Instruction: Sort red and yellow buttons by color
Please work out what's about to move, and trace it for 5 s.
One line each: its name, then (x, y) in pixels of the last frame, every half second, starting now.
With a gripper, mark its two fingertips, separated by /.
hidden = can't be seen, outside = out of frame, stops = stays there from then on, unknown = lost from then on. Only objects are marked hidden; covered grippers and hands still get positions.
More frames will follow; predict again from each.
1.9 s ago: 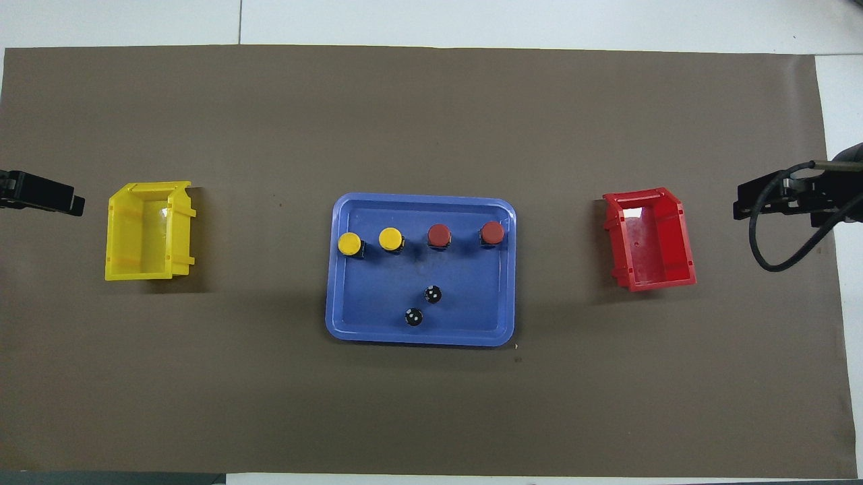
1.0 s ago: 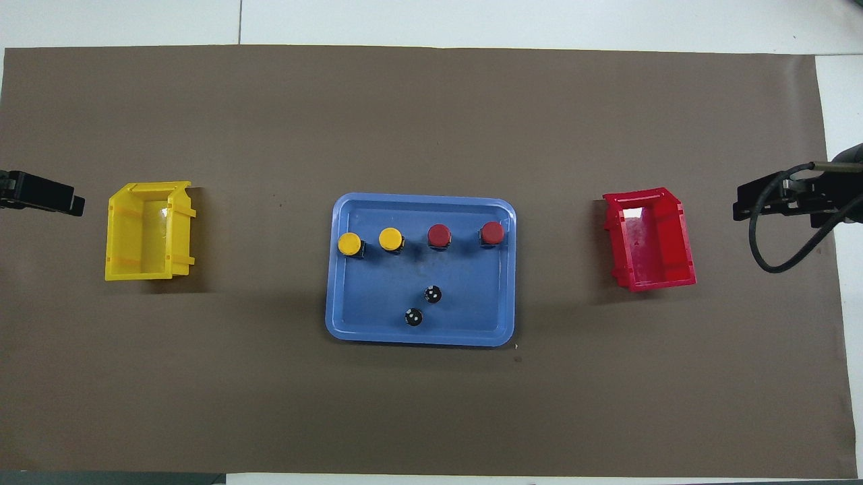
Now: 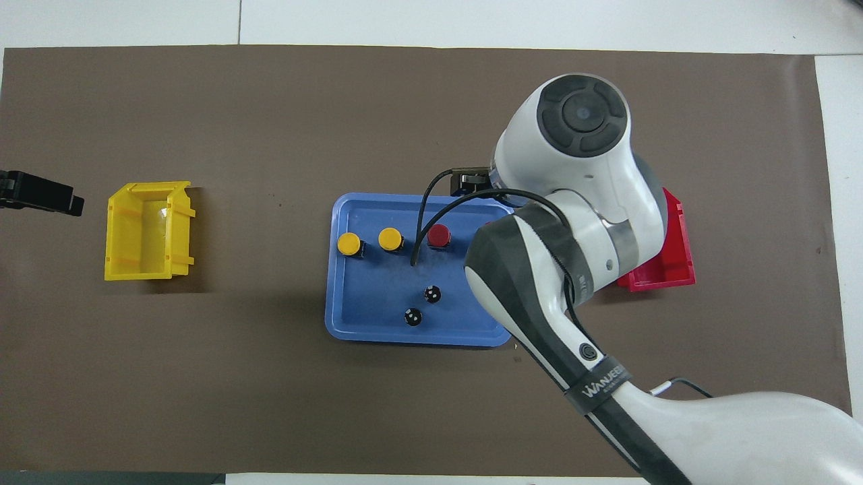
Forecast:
red button: hidden (492, 234) hidden hidden hidden hidden hidden (647, 244) (647, 244) (647, 244) hidden
yellow button: (351, 245) (351, 245) (351, 245) (351, 245) (351, 245) (351, 245) (351, 245) (351, 245) (351, 245) (349, 243) (301, 241)
robot's left gripper: (73, 206)/(1, 198) (73, 206)/(1, 198) (67, 206)/outside (65, 206)/outside (70, 203)/outside (239, 215)/(180, 215) (348, 227)/(307, 229) (366, 241)/(328, 242) (364, 247)/(329, 247) (355, 240)/(334, 241) (318, 238)/(293, 240)
robot's right gripper: (529, 194)/(472, 192) (510, 217)/(460, 217) (507, 229)/(468, 230) (501, 233)/(480, 233) (617, 201)/(592, 202) (678, 211)/(654, 213) (662, 234)/(641, 235) (653, 243)/(633, 244) (676, 236)/(644, 241) (707, 194)/(660, 202) (635, 174)/(578, 177)

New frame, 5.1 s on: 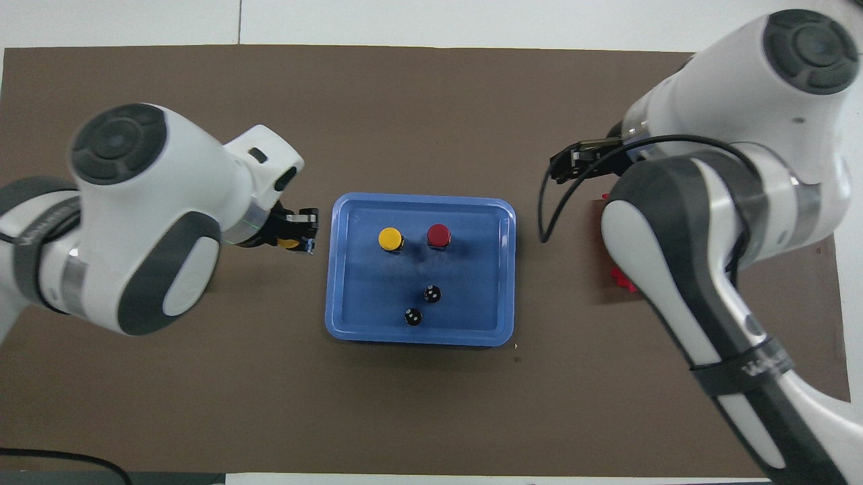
red button: (438, 237) (438, 237) hidden hidden hidden hidden (664, 190) (653, 211) (645, 218) stops
yellow button: (294, 241) (150, 235) (135, 240) (133, 242) (142, 243) (144, 245) (144, 245) hidden (144, 245) stops
robot's left gripper: (293, 233)/(267, 236) (146, 229)/(120, 232) (133, 233)/(109, 237) (130, 238)/(107, 243) (145, 237)/(123, 241) (149, 242)/(126, 247) (153, 229)/(114, 235) (267, 215)/(215, 227) (391, 224)/(343, 243) (411, 226)/(366, 243) (395, 228)/(375, 234)
robot's right gripper: (609, 177)/(552, 179) (488, 208)/(435, 209) (456, 224)/(414, 225) (455, 232)/(421, 233) (453, 229)/(432, 230) (608, 185)/(582, 188) (684, 183)/(661, 186) (665, 209)/(643, 212) (656, 216)/(635, 219) (671, 211)/(635, 218) (739, 195)/(681, 207)

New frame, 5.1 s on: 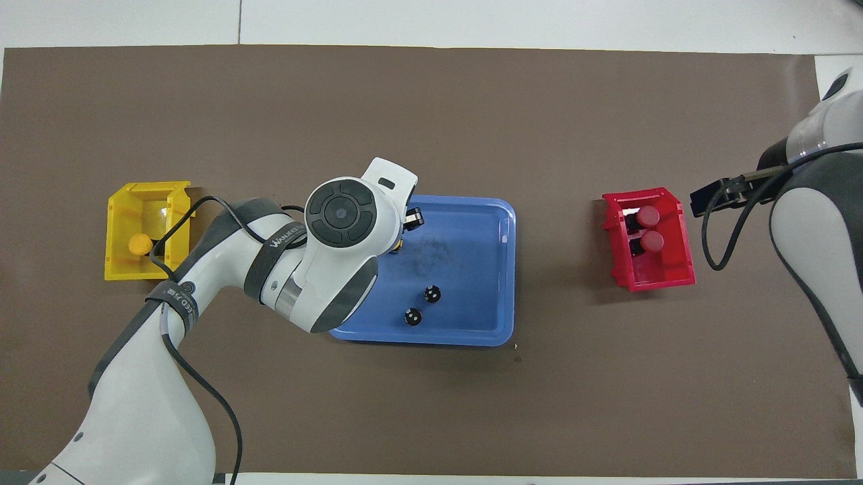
yellow button: (391, 240) (292, 211) (149, 179) (104, 196) (122, 204) (135, 206) (145, 207) stops
robot's left gripper: (395, 228)/(375, 235) (357, 200)/(334, 209) (129, 164)/(104, 167) (111, 189)/(87, 193) (123, 189)/(100, 193) (134, 191)/(113, 198) (149, 194)/(129, 201) (151, 193)/(131, 200) (154, 188)/(125, 198) (145, 172)/(98, 185) (115, 183)/(55, 184)
robot's right gripper: (758, 198)/(697, 210) (839, 207)/(767, 214) (838, 209)/(765, 214) (838, 209)/(765, 214) (826, 207)/(754, 215) stops

